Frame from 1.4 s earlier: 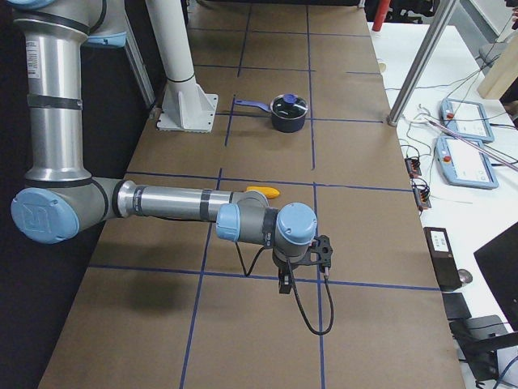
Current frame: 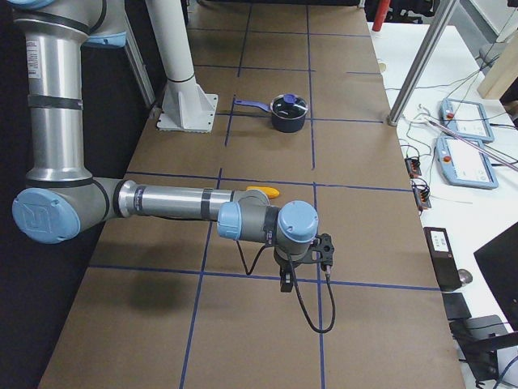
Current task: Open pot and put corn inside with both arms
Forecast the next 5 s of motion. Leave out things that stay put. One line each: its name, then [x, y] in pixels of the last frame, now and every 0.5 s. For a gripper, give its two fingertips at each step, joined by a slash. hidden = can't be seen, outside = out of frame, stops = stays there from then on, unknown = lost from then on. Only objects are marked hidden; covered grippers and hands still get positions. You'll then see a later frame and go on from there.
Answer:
robot's left gripper: outside outside/[301, 6] [305, 6]/[301, 14] [295, 27]/[292, 36] [291, 52]/[290, 62] [292, 70]/[292, 80] [292, 83]/[292, 95] [292, 88]/[293, 100] [292, 93]/[293, 105] [290, 95]/[290, 106] [289, 95]/[289, 103]

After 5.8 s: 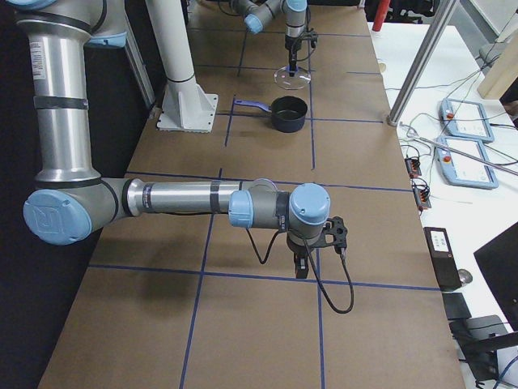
yellow corn cob: hidden hidden hidden hidden [262, 193] [262, 193] [262, 193] [262, 193] [262, 193] [263, 189] [265, 183]
robot's left gripper: [293, 69]/[293, 76] [291, 61]/[290, 68] [290, 71]/[290, 78] [289, 73]/[289, 79] [288, 74]/[289, 80] [288, 72]/[289, 80] [290, 68]/[290, 77] [290, 58]/[291, 68] [292, 54]/[293, 63] [292, 52]/[294, 61] [292, 49]/[294, 58]
robot's right gripper: [297, 242]/[299, 271] [298, 237]/[300, 267] [302, 216]/[302, 243] [301, 189]/[299, 214] [300, 176]/[297, 200] [296, 175]/[294, 197] [288, 173]/[286, 193] [275, 174]/[273, 193] [264, 182]/[262, 199] [261, 186]/[259, 200] [261, 185]/[260, 192]

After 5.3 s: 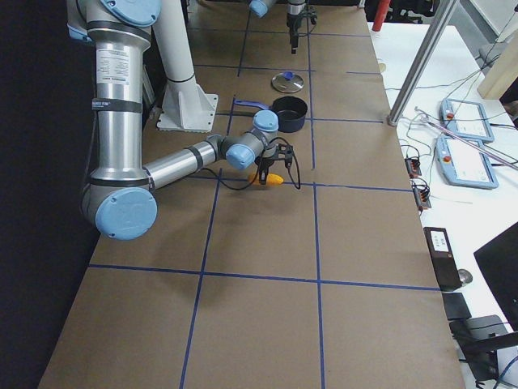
yellow corn cob: [266, 179] [273, 154] [281, 130] [288, 105] [287, 103] [287, 103] [287, 108] [287, 113] [287, 116] hidden hidden
robot's left gripper: [293, 45]/[295, 54] [297, 35]/[297, 45] [302, 21]/[299, 31] [305, 6]/[301, 15] outside/[298, 3] outside outside outside outside/[288, 1] stops
robot's right gripper: [265, 175]/[264, 183] [280, 142]/[280, 149] [292, 109]/[290, 115] [287, 101]/[285, 107] [286, 101]/[284, 106] [286, 100]/[284, 105] [288, 95]/[284, 106] [293, 96]/[289, 110] [302, 108]/[300, 123] [314, 135]/[314, 153] [316, 181]/[318, 203]

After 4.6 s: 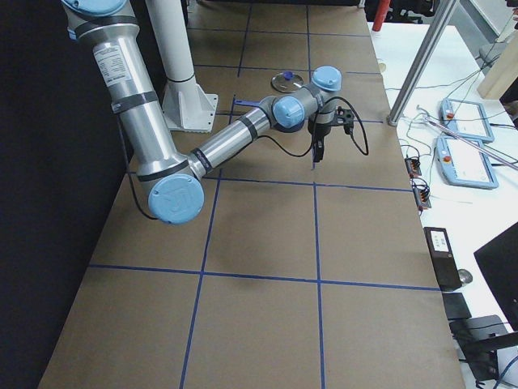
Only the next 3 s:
robot's right gripper: [315, 141]/[316, 160] [315, 190]/[318, 214] [300, 241]/[303, 270] [293, 255]/[295, 284] [289, 258]/[291, 288] stops

